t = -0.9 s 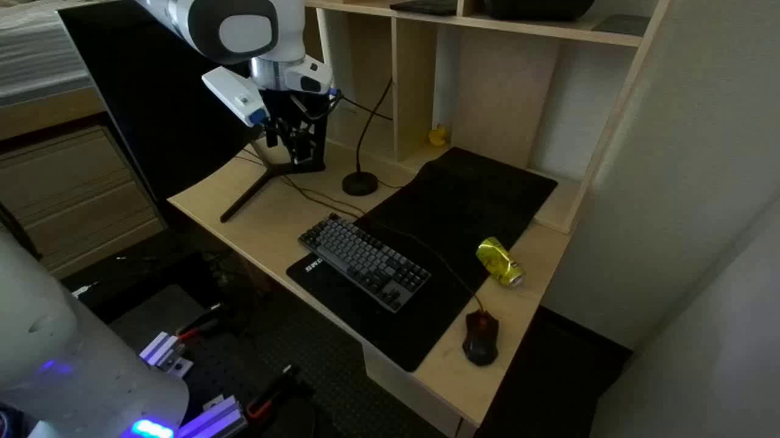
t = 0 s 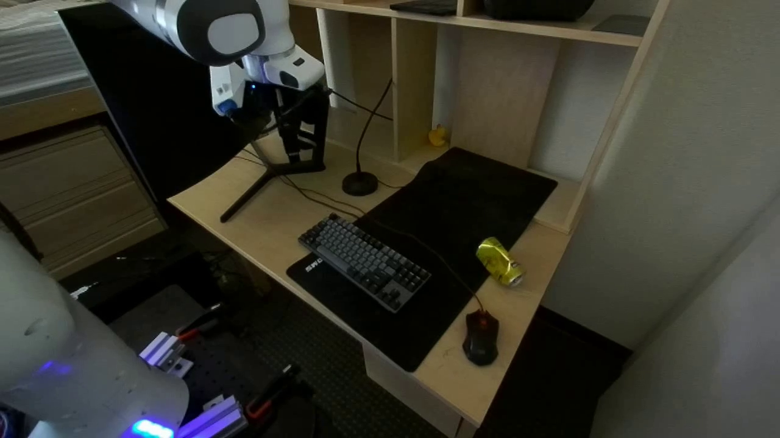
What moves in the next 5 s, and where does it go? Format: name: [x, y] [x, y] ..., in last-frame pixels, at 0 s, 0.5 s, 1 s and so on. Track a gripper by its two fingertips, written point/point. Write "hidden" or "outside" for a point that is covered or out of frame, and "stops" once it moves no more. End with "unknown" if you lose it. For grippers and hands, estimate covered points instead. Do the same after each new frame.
gripper: [297, 159]/[289, 134] [301, 137]/[300, 112] [379, 194]/[389, 167] [400, 212]/[415, 186] [446, 260]/[469, 240] [435, 265]/[456, 245] [416, 278]/[436, 259] [420, 273]/[441, 255] [422, 271]/[444, 252] stops

